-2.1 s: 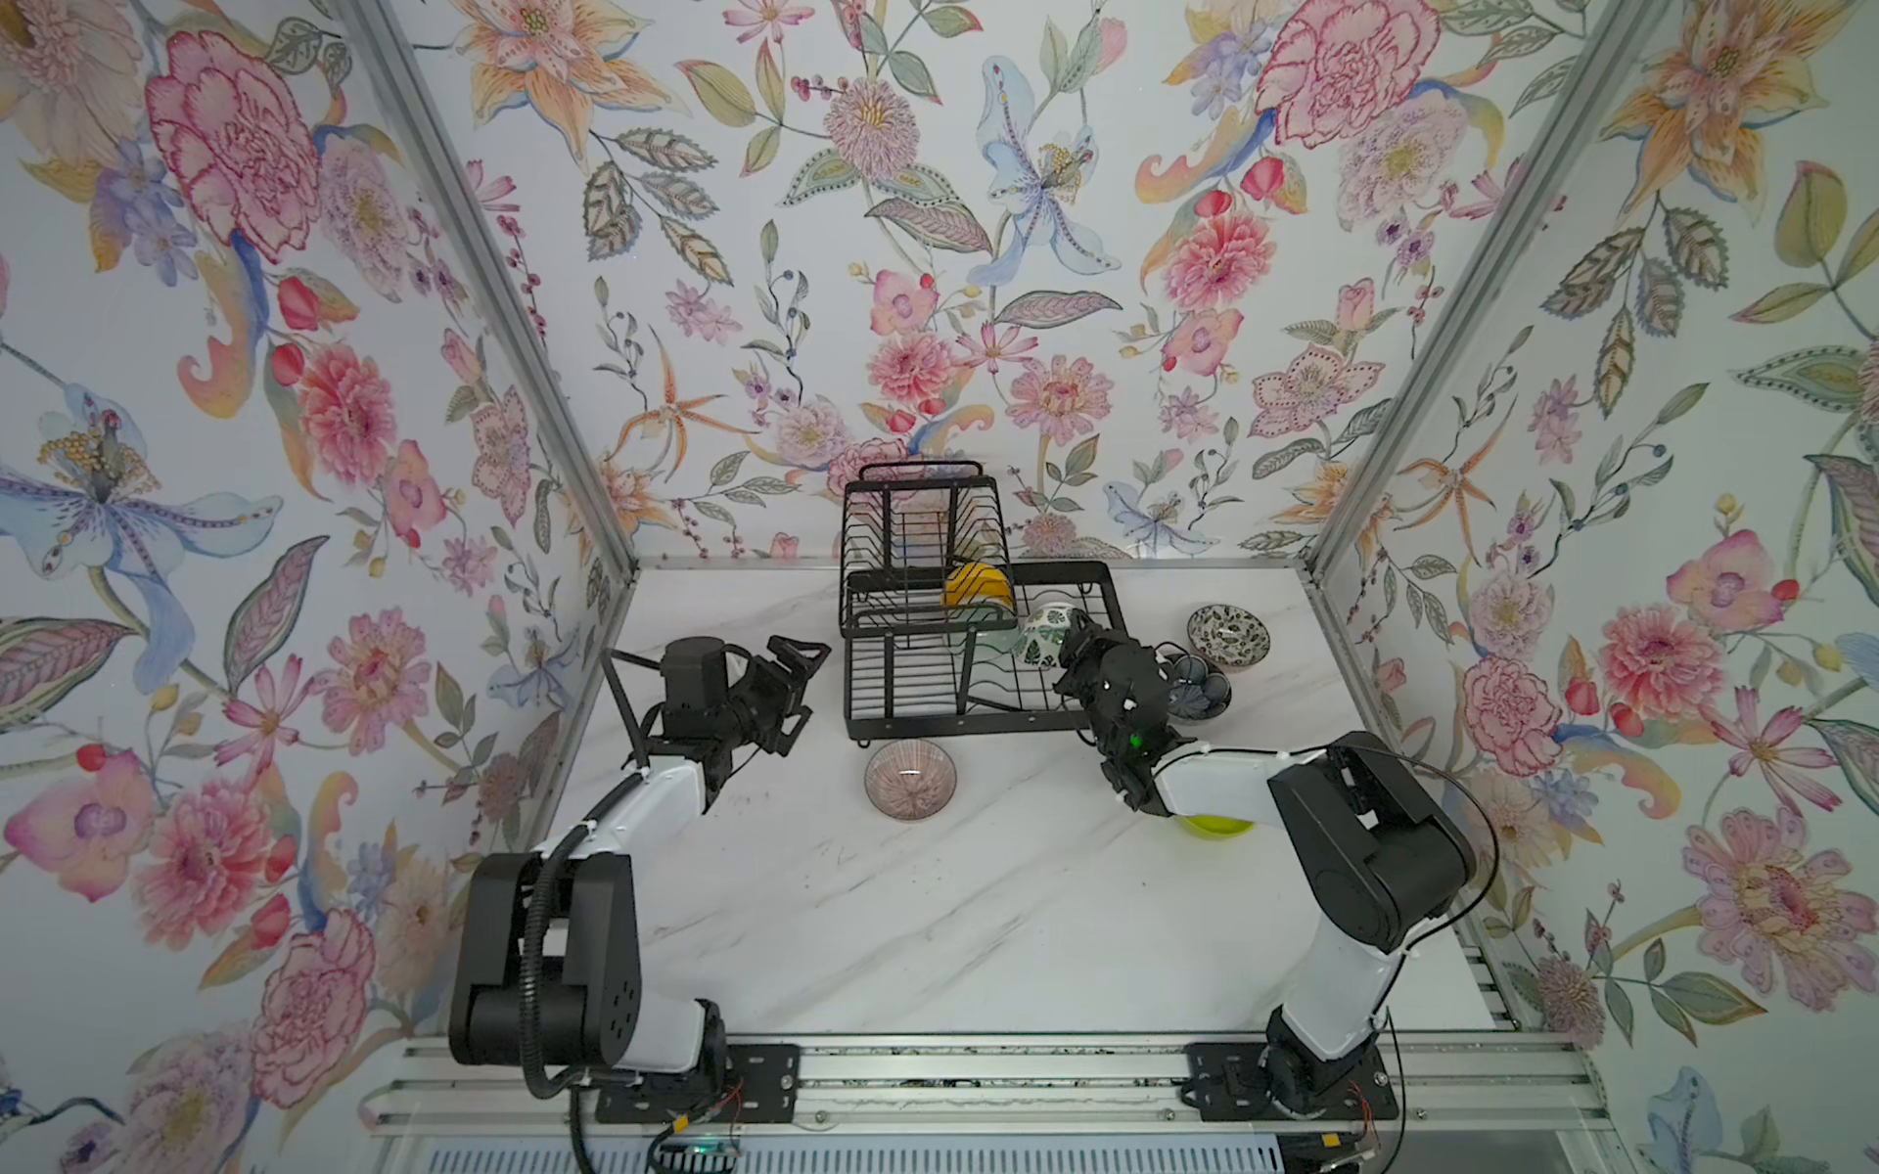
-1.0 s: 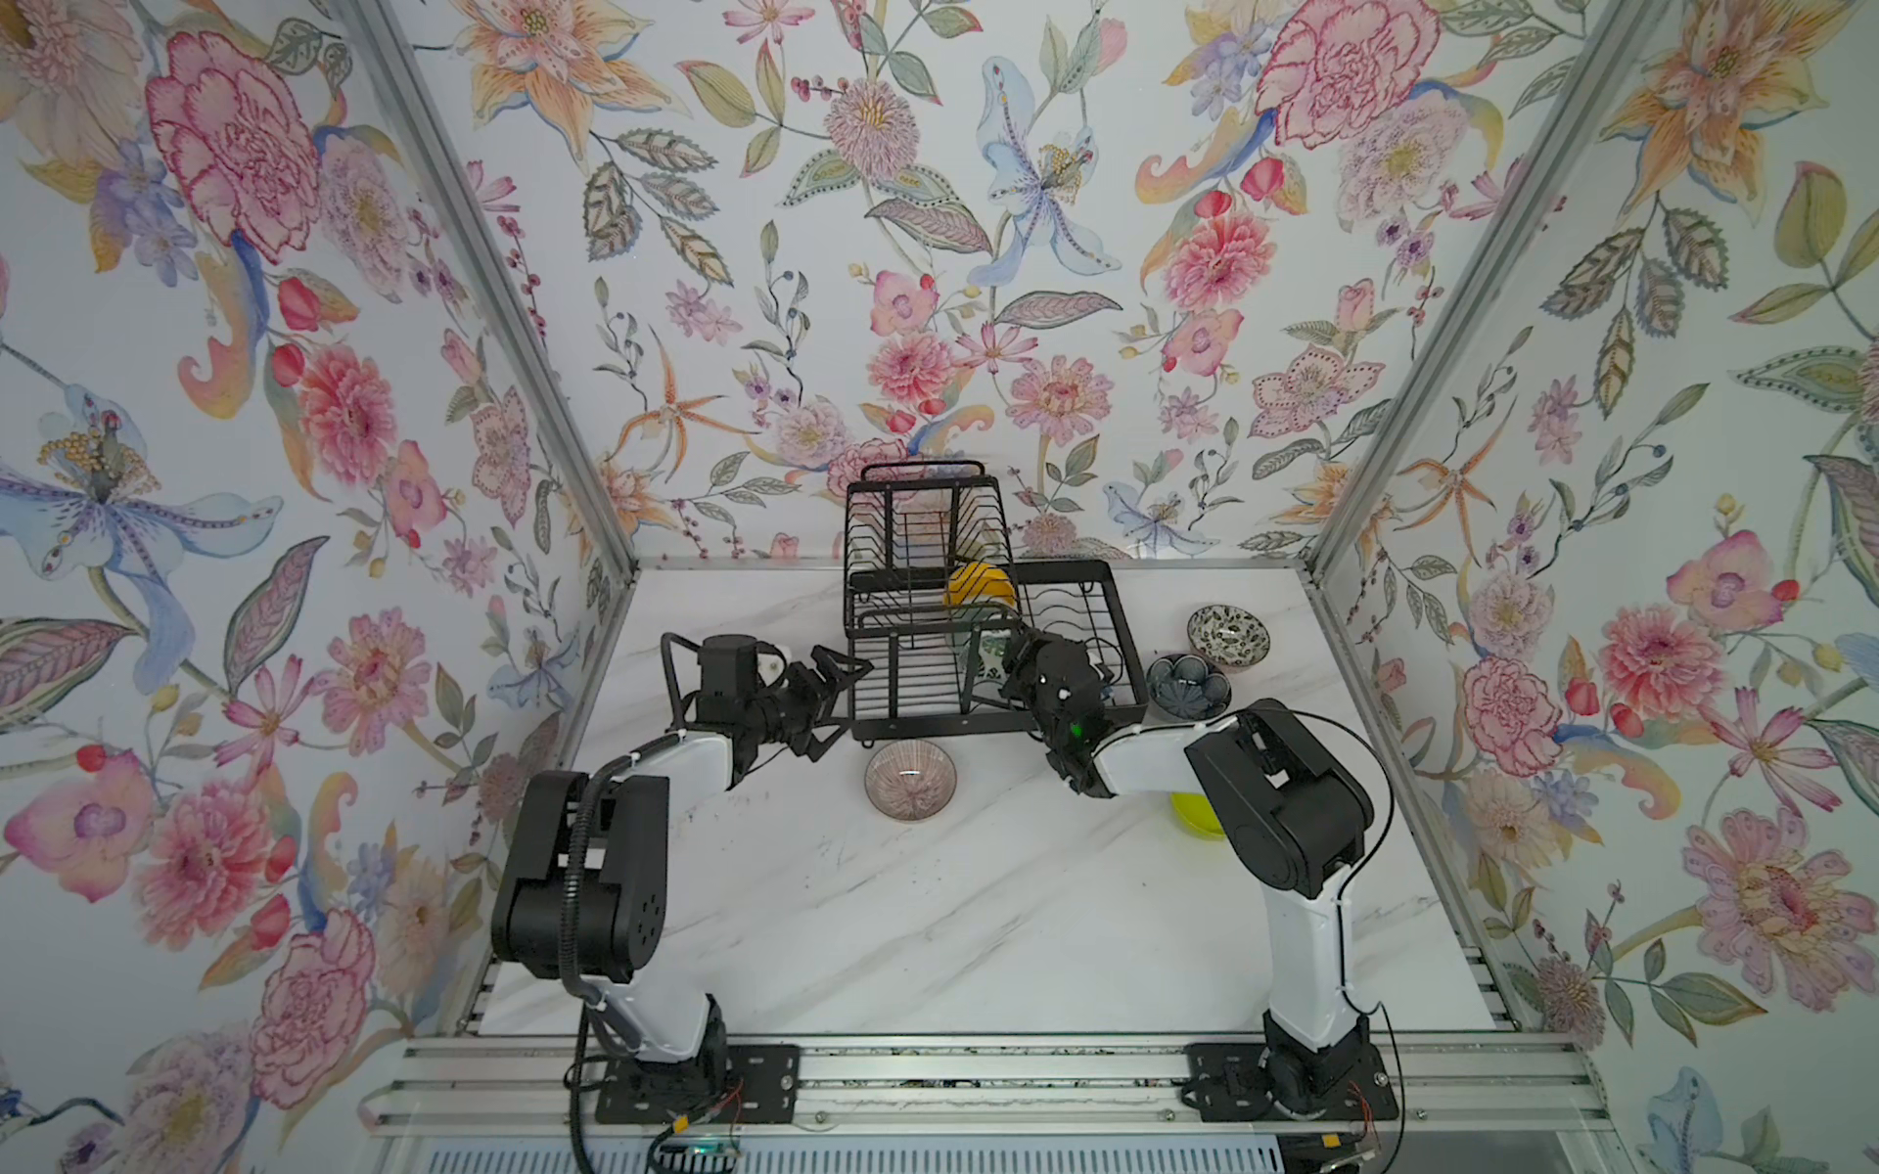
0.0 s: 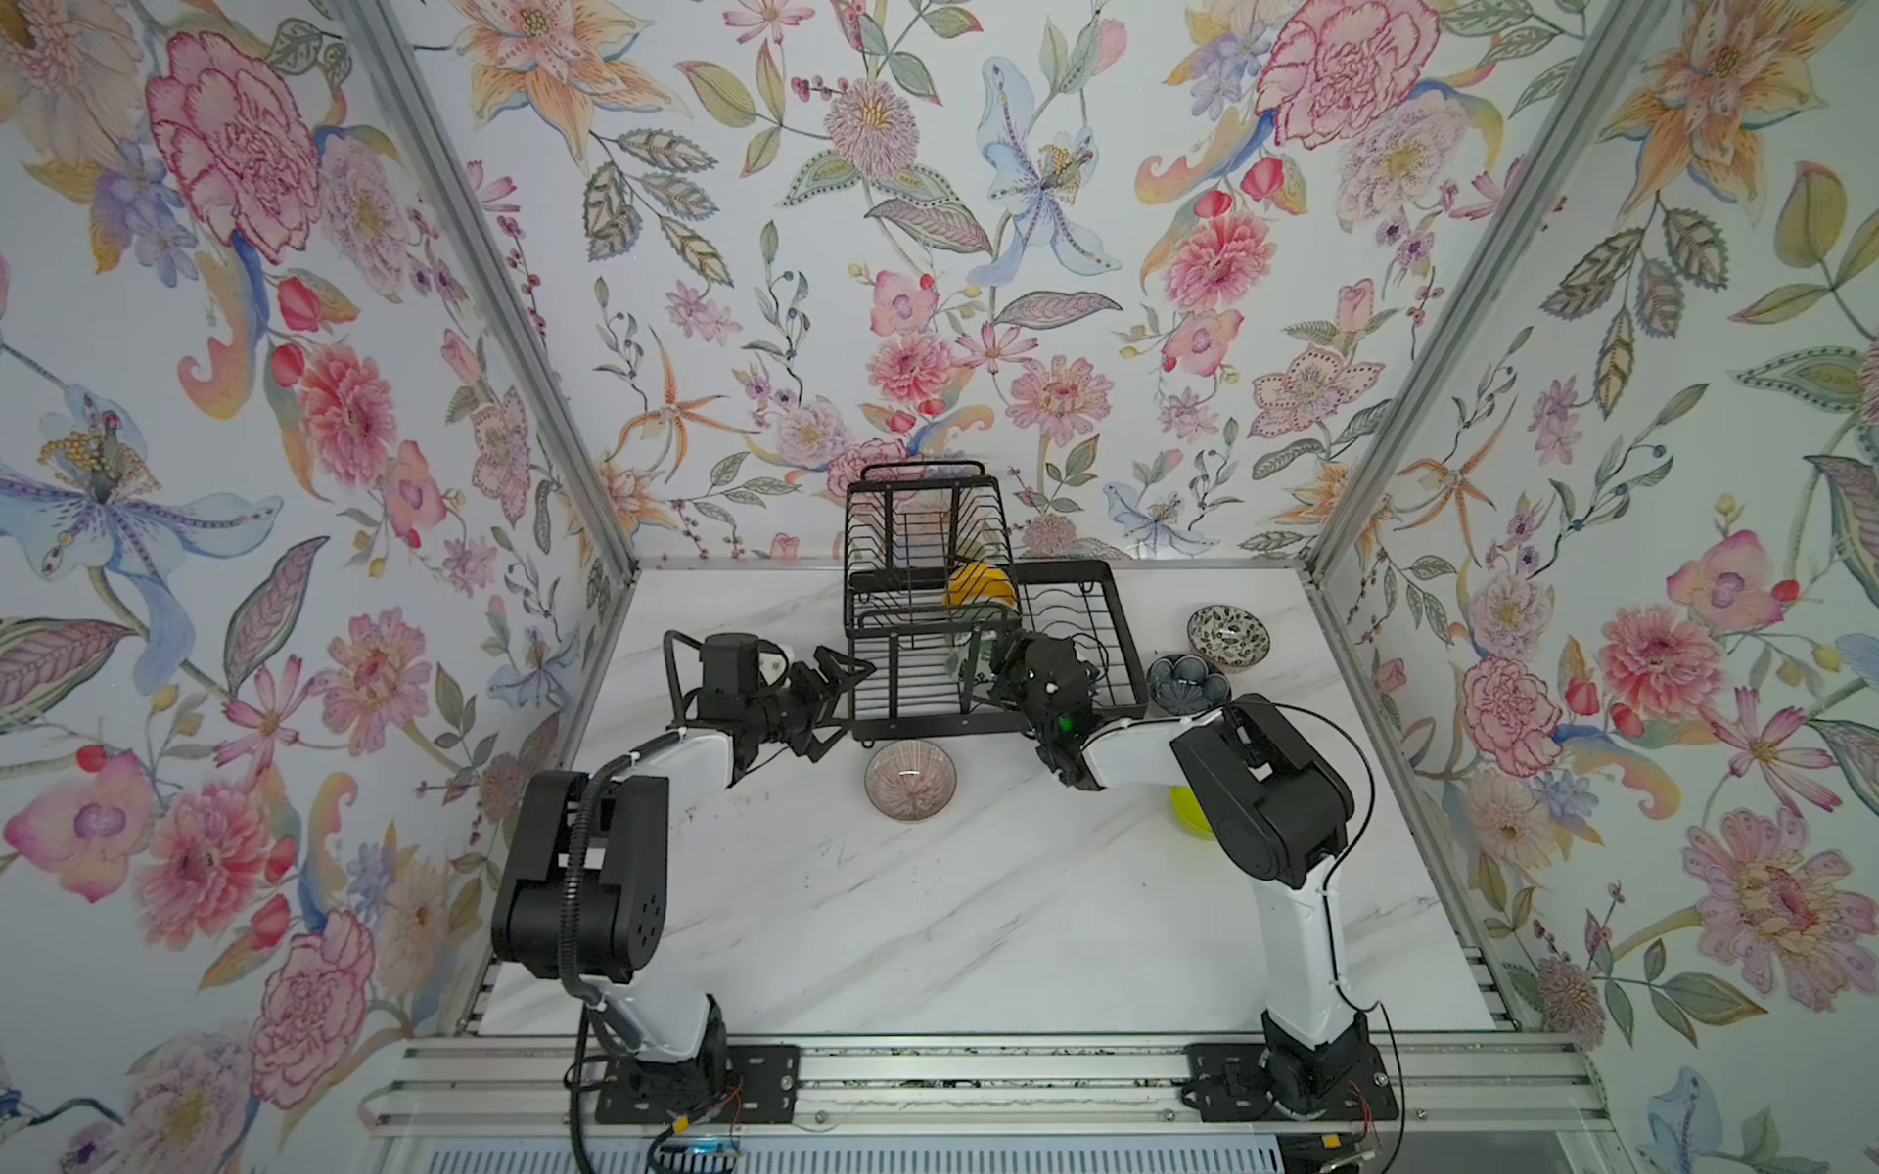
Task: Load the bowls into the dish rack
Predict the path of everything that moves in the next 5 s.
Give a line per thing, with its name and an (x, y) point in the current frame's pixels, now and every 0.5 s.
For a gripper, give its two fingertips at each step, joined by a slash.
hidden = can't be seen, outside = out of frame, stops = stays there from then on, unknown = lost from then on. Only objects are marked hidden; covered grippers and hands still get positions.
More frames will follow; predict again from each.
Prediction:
robot's left gripper: (854, 722)/(876, 669) (854, 722)/(876, 669) (854, 724)/(876, 671) (853, 728)/(875, 675) (852, 731)/(873, 678) (851, 737)/(873, 684) (837, 742)/(862, 690) (830, 745)/(859, 694) (826, 765)/(857, 714) (823, 808)/(853, 755) (811, 831)/(847, 777)
robot's right gripper: (1000, 624)/(999, 627) (999, 632)/(998, 635) (1000, 631)/(996, 639) (1006, 627)/(997, 649) (1018, 613)/(1002, 648) (1049, 608)/(1027, 657) (1061, 621)/(1063, 687) (1025, 680)/(1071, 736) (1008, 706)/(1061, 757) (958, 721)/(1013, 764) (930, 774)/(961, 789)

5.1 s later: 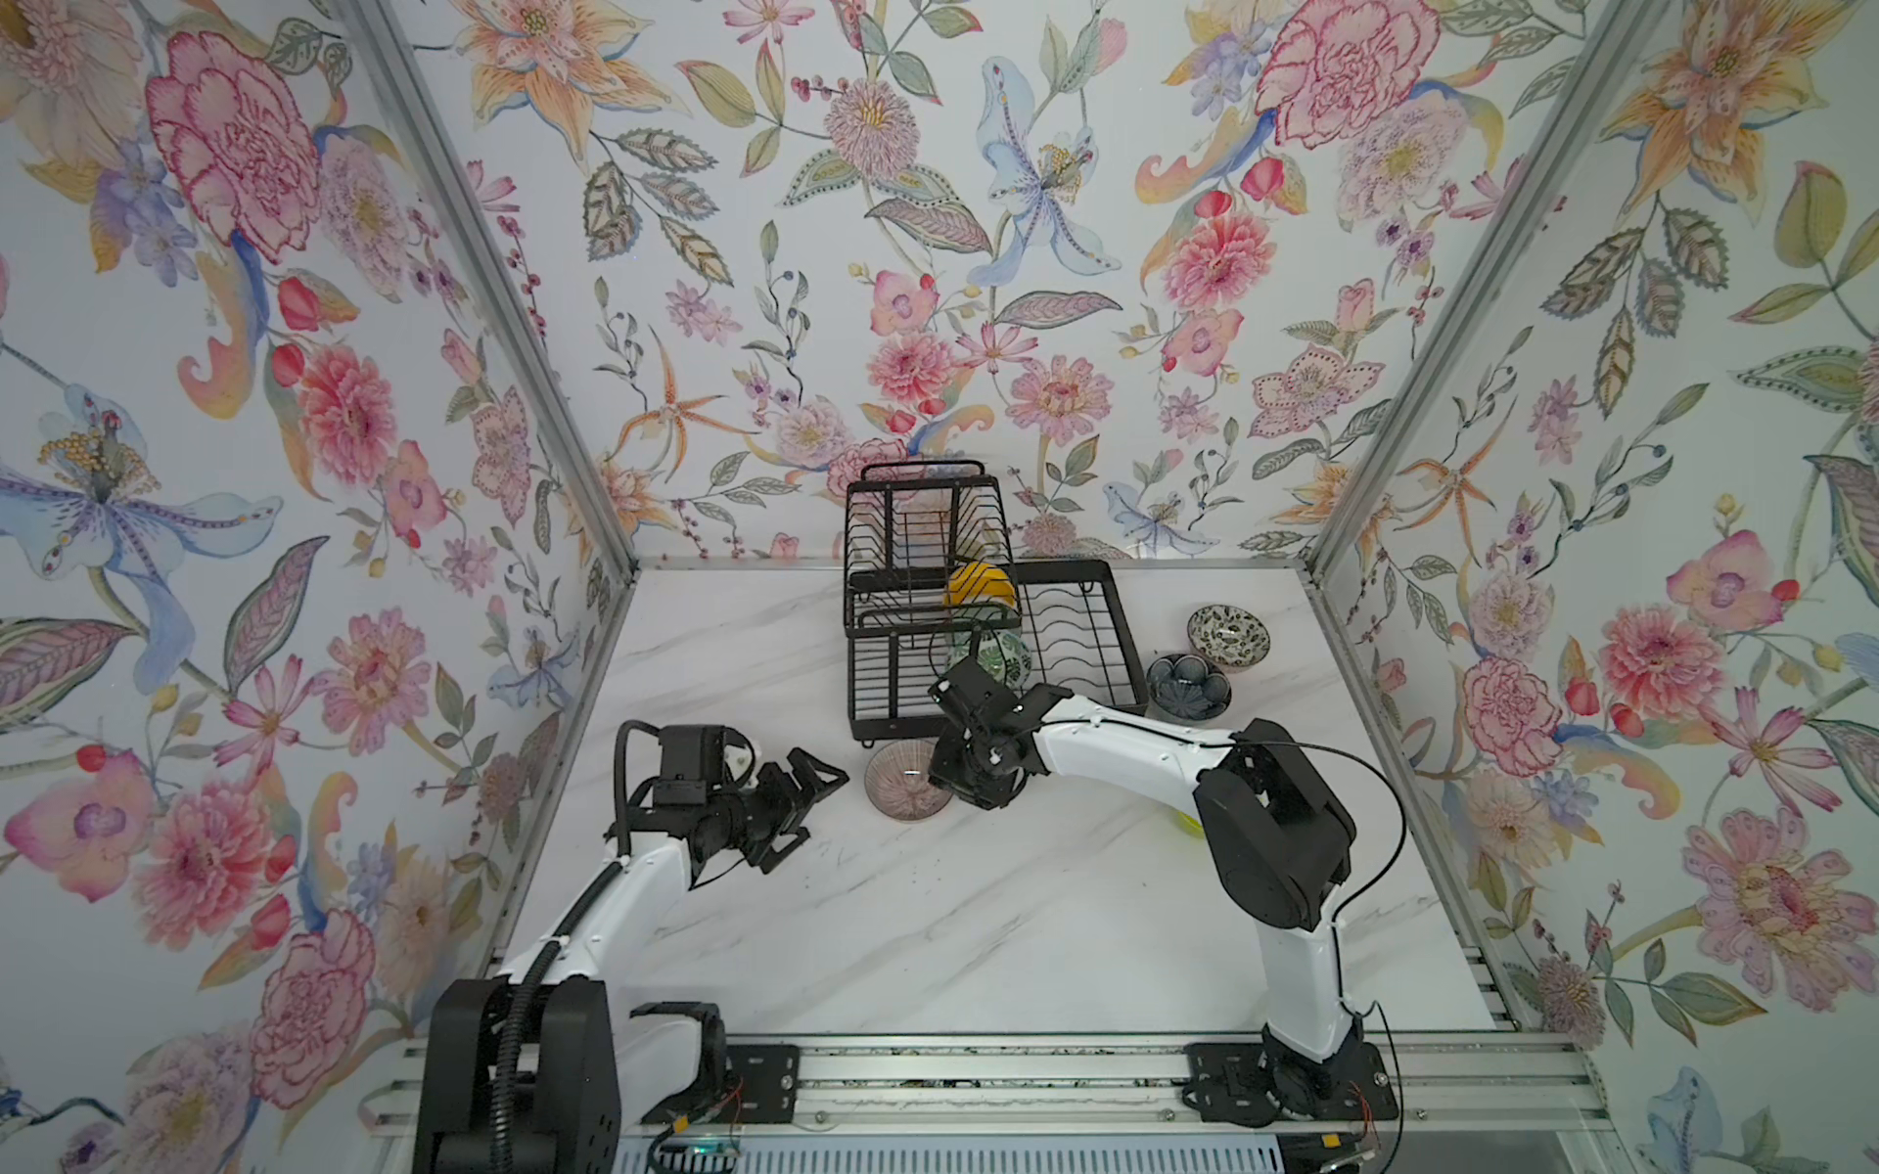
pink striped bowl: (910, 778) (913, 775) (928, 773) (965, 742) (996, 686) (1007, 625) (976, 608) (957, 598) (958, 576) (971, 512) (1028, 517)
robot's left gripper: (808, 832)/(846, 778) (802, 836)/(842, 780) (801, 818)/(843, 765) (831, 785)/(880, 745) (885, 699)/(946, 671) (928, 637)/(979, 622) (926, 619)/(944, 615) (928, 603)/(938, 600) (921, 589)/(932, 586) (929, 493)/(941, 492) (999, 498)/(1011, 501)
robot's right gripper: (932, 781)/(958, 794) (946, 789)/(950, 790) (960, 793)/(963, 794) (1003, 757)/(1007, 758) (1048, 680)/(1052, 681) (1048, 628)/(1051, 628) (1016, 602)/(1020, 602) (1000, 597)/(1003, 598) (991, 567)/(1037, 583) (1150, 469)/(1143, 556) (1099, 442)/(1063, 530)

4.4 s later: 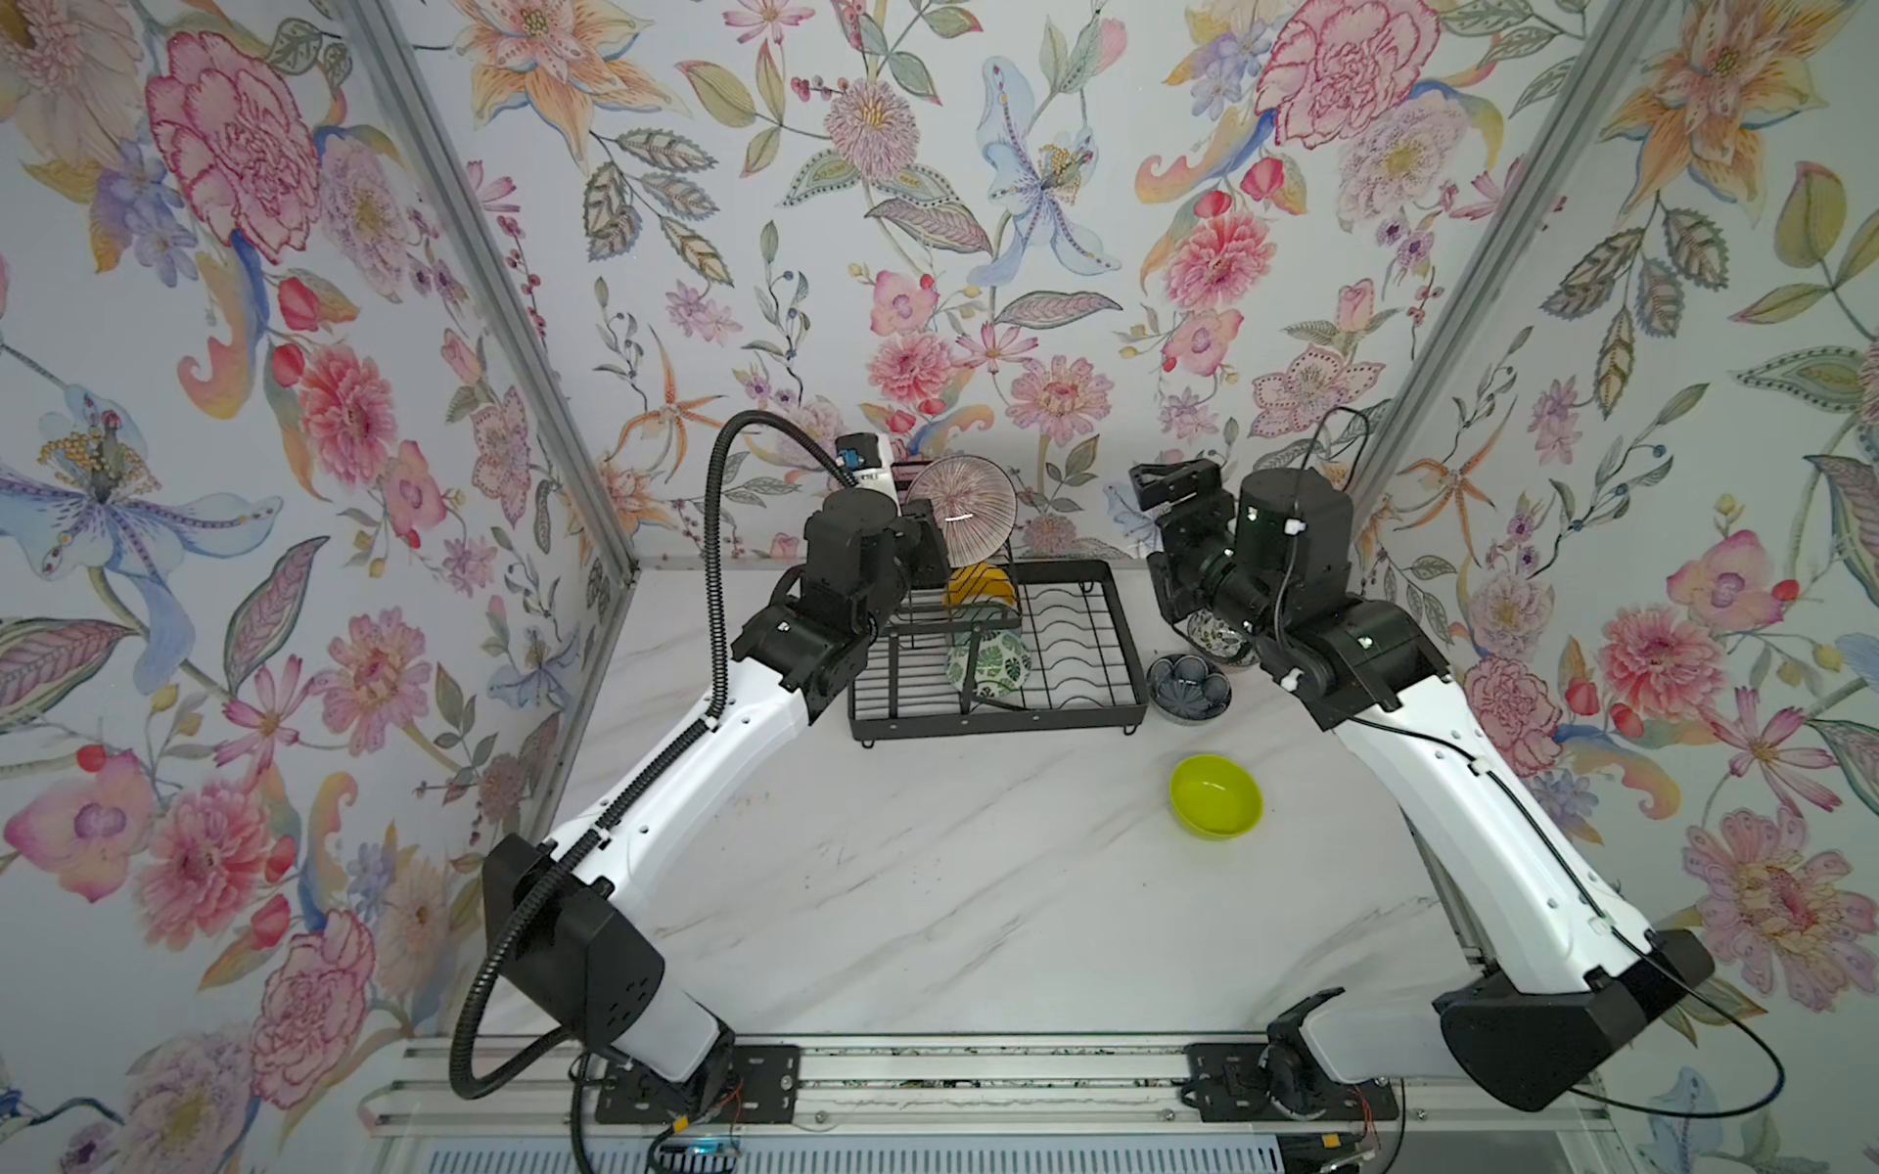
pink striped bowl: (960, 511) (1017, 516) (1049, 519) (1044, 517) (1060, 498) (1089, 468) (1113, 458) (1106, 522) (1089, 555) (1081, 559) (1080, 568)
robot's left gripper: (920, 507)/(932, 506) (992, 500)/(1004, 503) (1017, 503)/(1030, 507) (1003, 499)/(1015, 502) (986, 498)/(1002, 502) (922, 464)/(1019, 474) (761, 466)/(837, 442) (922, 502)/(995, 503) (982, 529)/(1055, 576) (981, 545)/(1042, 604) (980, 544)/(1040, 602)
robot's right gripper: (1131, 471)/(1147, 552) (1096, 451)/(1064, 540) (1088, 433)/(1061, 488) (1056, 470)/(1054, 474) (1047, 464)/(1044, 468) (1116, 381)/(1113, 385) (1145, 437)/(1143, 440) (1118, 506)/(1118, 508) (1098, 526)/(1098, 528) (1086, 538)/(1086, 540) (1087, 539)/(1086, 541)

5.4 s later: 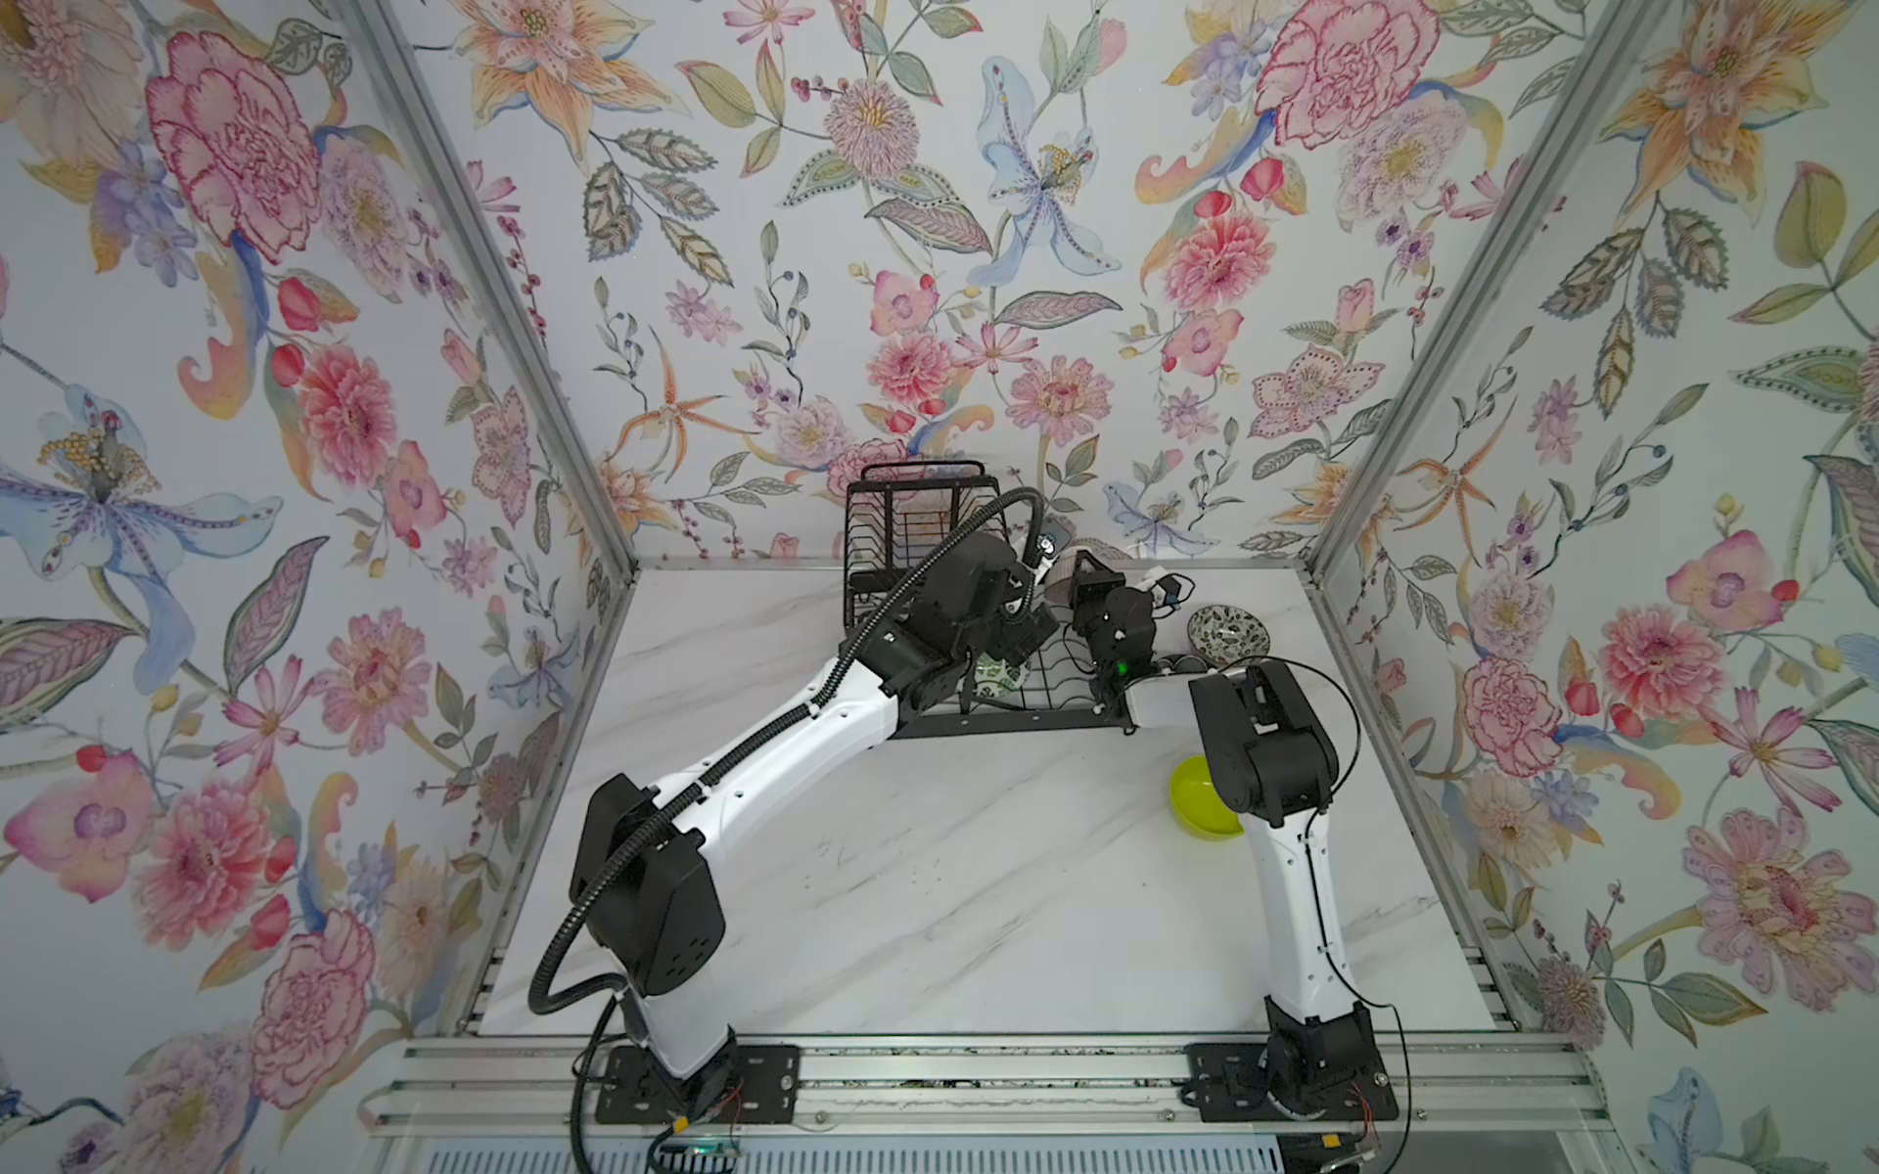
robot's right gripper: (1081, 551)/(1081, 553) (1079, 543)/(1079, 546) (1075, 548)/(1075, 551) (1068, 551)/(1067, 553) (1062, 563)/(1062, 565) (1063, 565)/(1063, 568) (1064, 571)/(1064, 574) (1063, 573)/(1060, 585) (1063, 572)/(1056, 599) (1065, 552)/(1050, 613) (1086, 566)/(1080, 633)

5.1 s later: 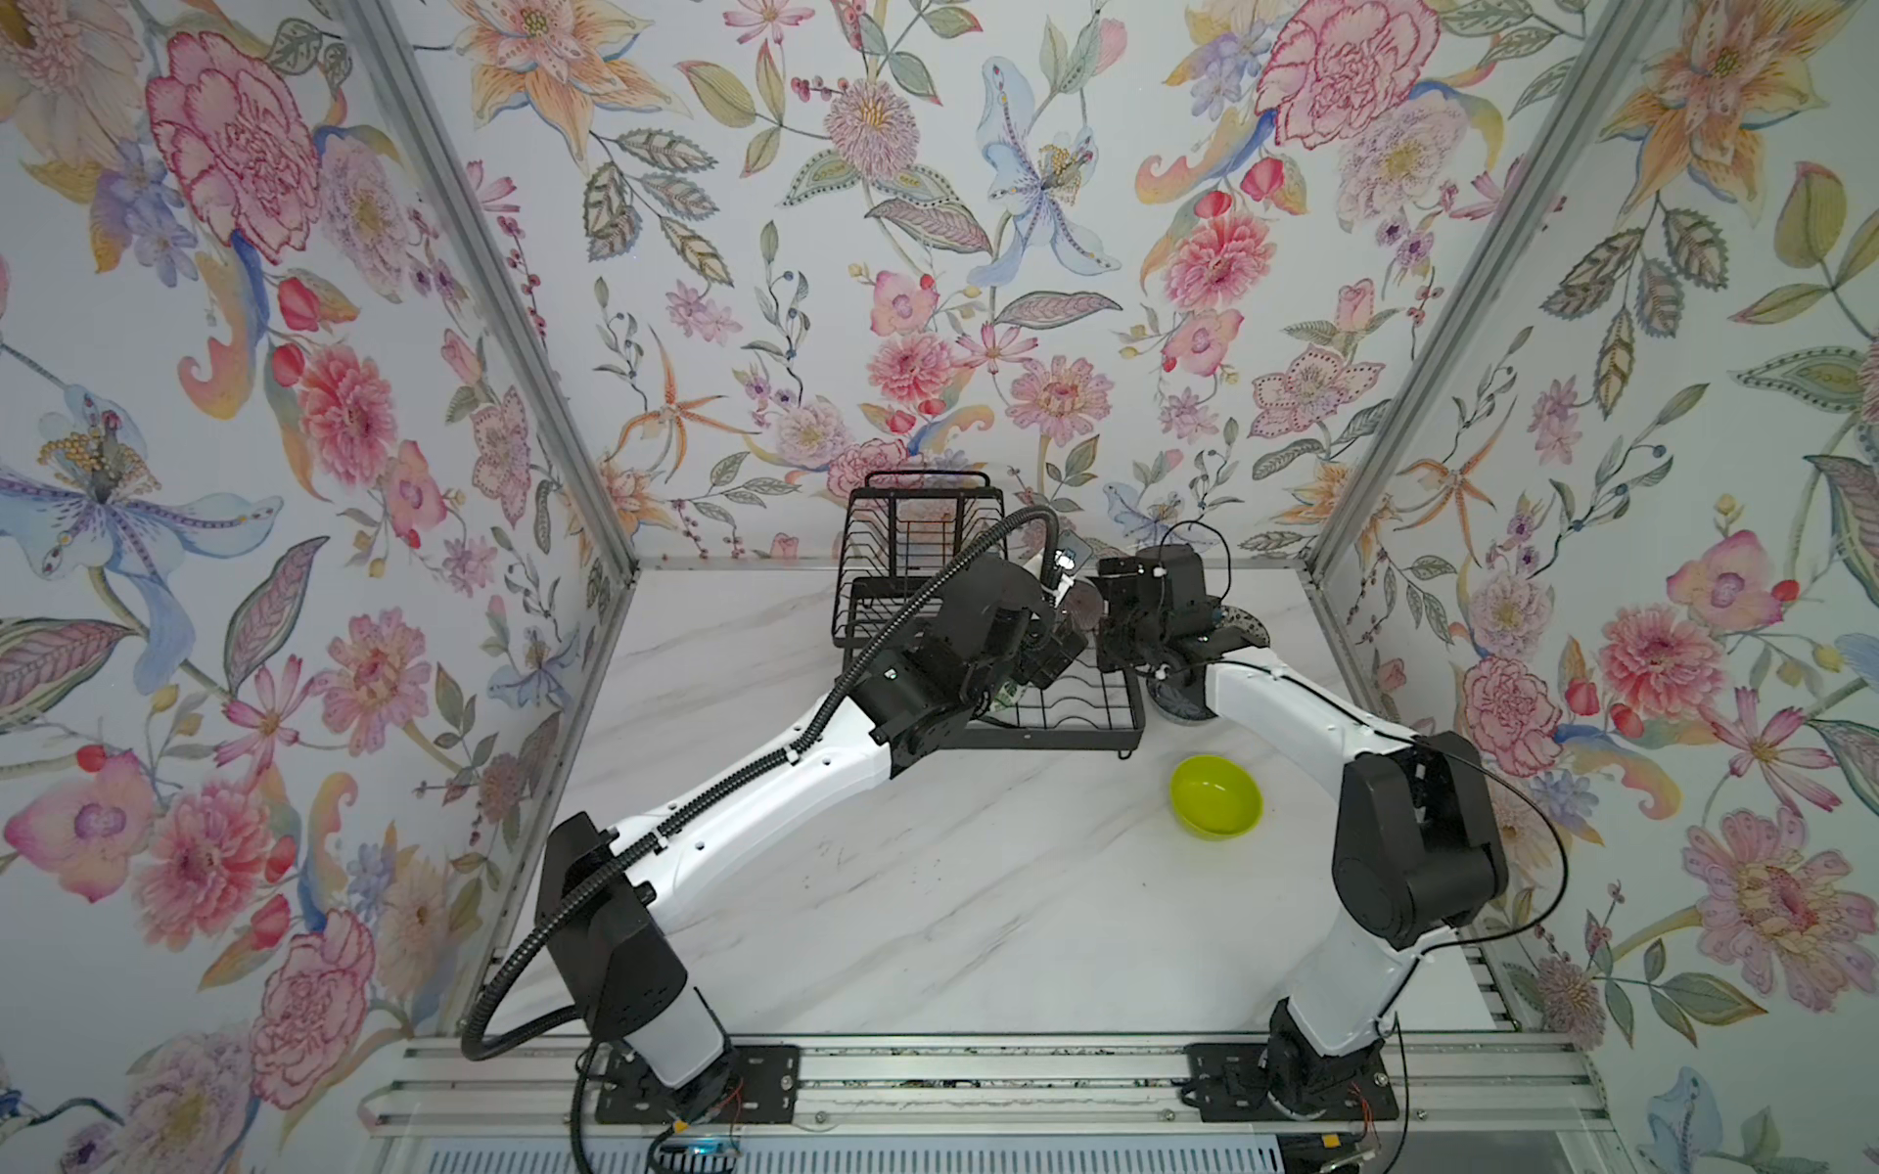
lime green bowl: (1216, 795) (1216, 795) (1216, 795) (1216, 795) (1216, 799) (1224, 757) (1192, 625) (1167, 609) (1142, 593) (1148, 587) (1142, 575)
robot's left gripper: (999, 560)/(1069, 618) (1044, 562)/(1129, 610) (1091, 657)/(1173, 707) (1102, 685)/(1184, 730) (1115, 689)/(1194, 740) (1085, 666)/(1162, 712) (1059, 570)/(1127, 578) (1079, 605)/(1120, 605) (1088, 600)/(1105, 600) (1098, 590)/(1109, 589) (1100, 577)/(1105, 577)
robot's right gripper: (1101, 564)/(1100, 633) (1207, 635)/(1244, 703) (1237, 780)/(1287, 846) (1224, 819)/(1255, 859) (1226, 836)/(1237, 851) (1238, 790)/(1241, 793) (1213, 646)/(1216, 648) (1177, 625)/(1180, 627) (1165, 606)/(1168, 608) (1171, 601)/(1176, 604) (1155, 580)/(1182, 599)

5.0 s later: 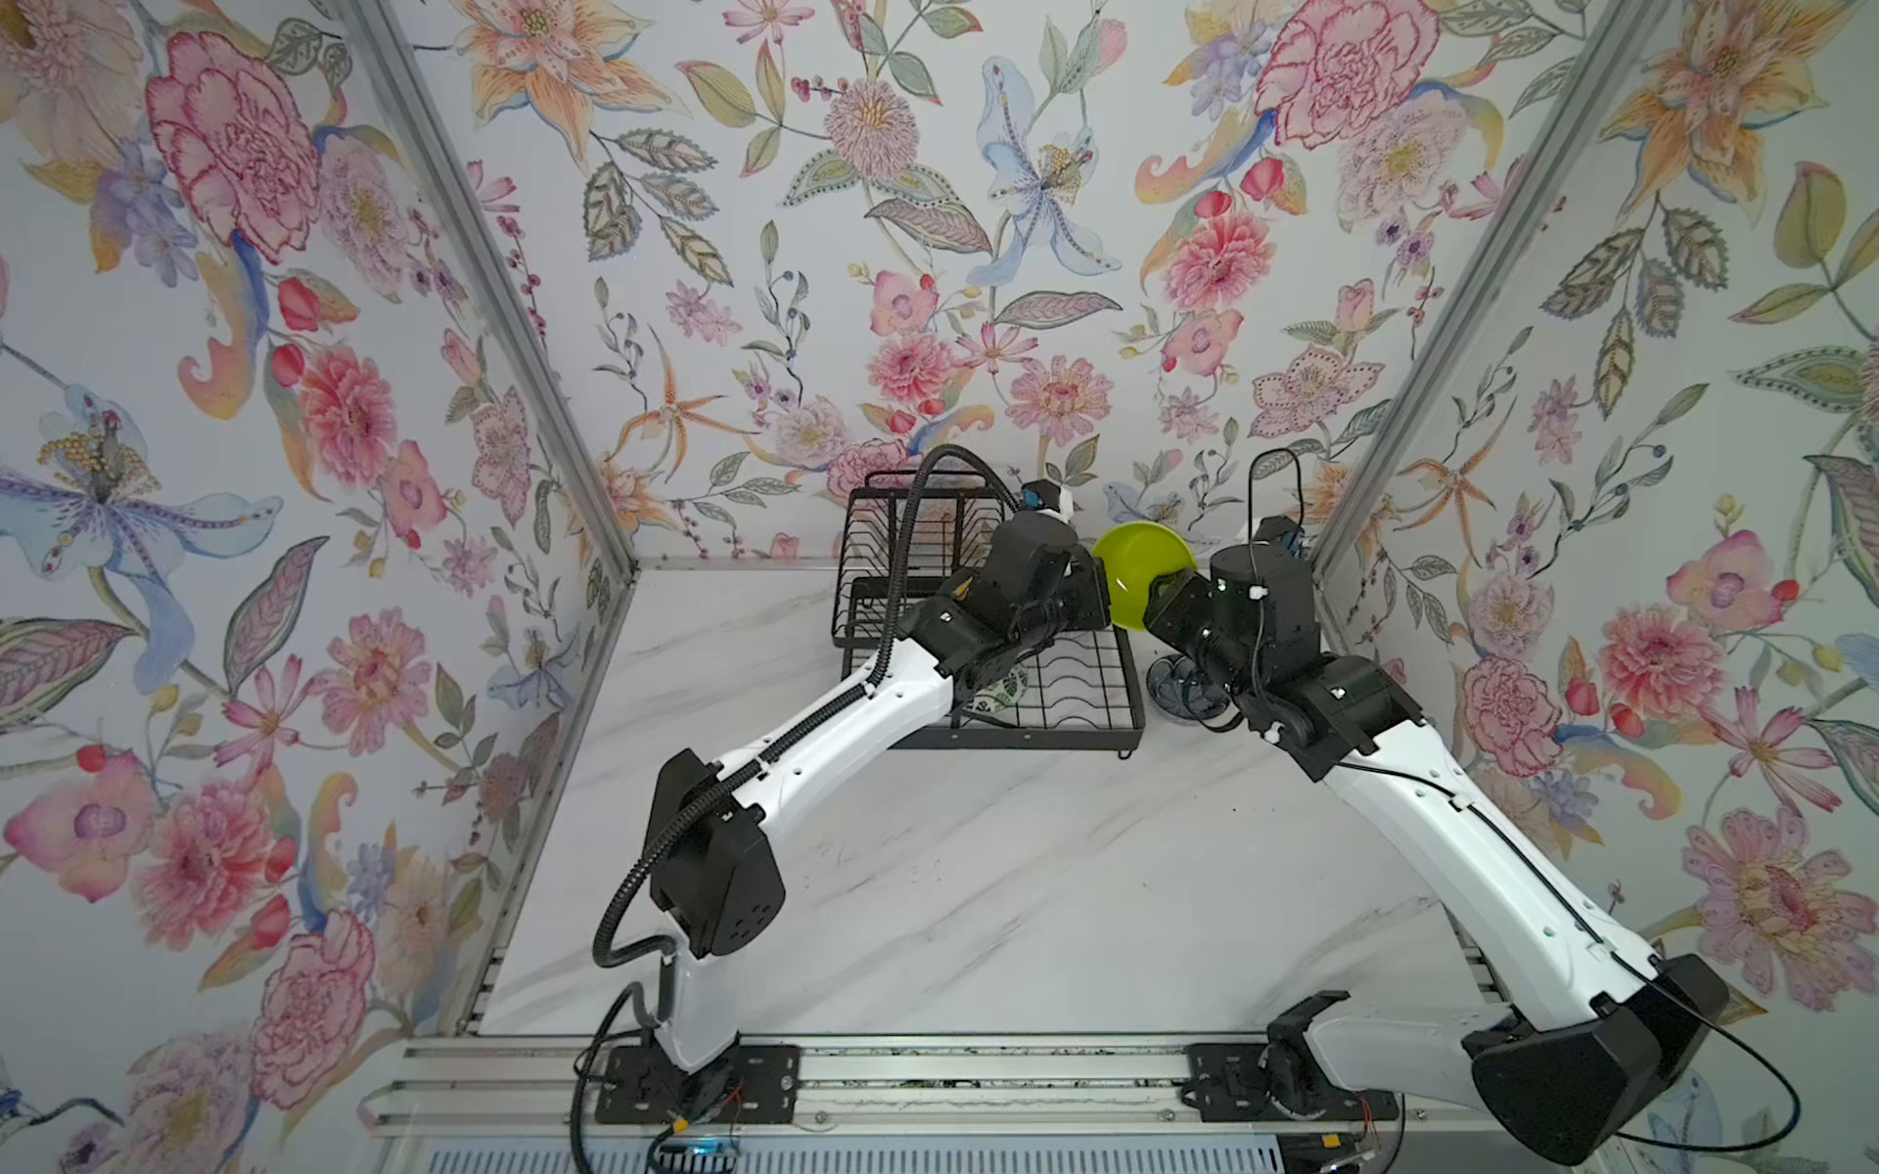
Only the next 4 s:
lime green bowl: (1142, 575) (1136, 531) (1101, 558) (1130, 561) (1118, 546) (1109, 538) (1121, 511) (1161, 509) (1207, 514)
robot's left gripper: (1100, 577)/(1105, 577) (1087, 535)/(1091, 534) (1053, 554)/(1058, 554) (1079, 553)/(1084, 553) (1073, 550)/(1078, 550) (1057, 545)/(1063, 545) (1055, 546)/(1073, 546) (1010, 544)/(1100, 542) (977, 605)/(1068, 614)
robot's right gripper: (1155, 580)/(1183, 599) (1192, 524)/(1239, 586) (1263, 483)/(1228, 570) (1207, 496)/(1165, 559) (1151, 503)/(1130, 534) (1131, 497)/(1125, 506) (1139, 476)/(1135, 481) (1222, 435)/(1218, 438) (1241, 477)/(1238, 481)

